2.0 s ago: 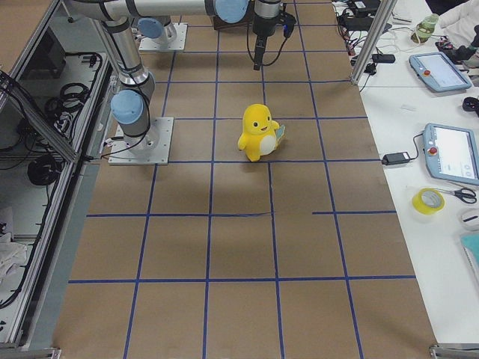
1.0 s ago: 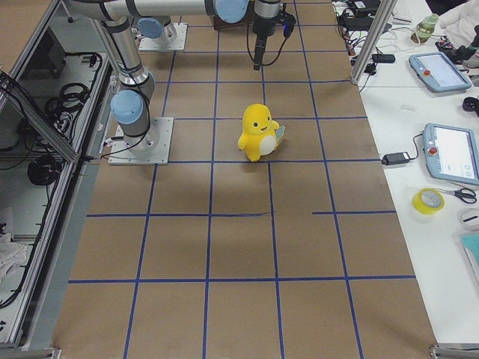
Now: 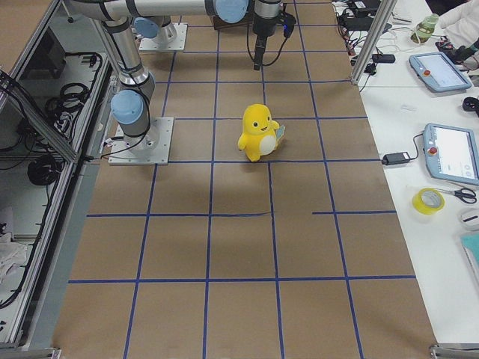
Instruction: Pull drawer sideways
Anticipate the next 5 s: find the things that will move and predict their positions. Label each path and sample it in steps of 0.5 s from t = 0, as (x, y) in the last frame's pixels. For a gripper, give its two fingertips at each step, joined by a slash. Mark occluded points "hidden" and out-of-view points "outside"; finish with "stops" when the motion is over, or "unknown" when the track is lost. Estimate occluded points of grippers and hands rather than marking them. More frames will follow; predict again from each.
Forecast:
robot's left gripper: (248, 0)/(247, 14) (250, 1)/(246, 18) outside/(248, 15) outside/(249, 6) outside/(248, 2) outside/(247, 2) outside outside/(248, 0) outside/(250, 2) stops

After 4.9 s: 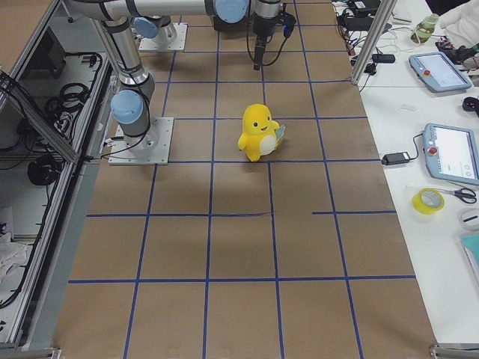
robot's left gripper: outside/(251, 4) (253, 1)/(251, 5) (253, 3)/(251, 7) (255, 2)/(253, 6) (255, 1)/(253, 5) (255, 3)/(253, 7) (254, 4)/(253, 9) (257, 2)/(252, 11) (257, 6)/(252, 21) (255, 0)/(253, 14) outside

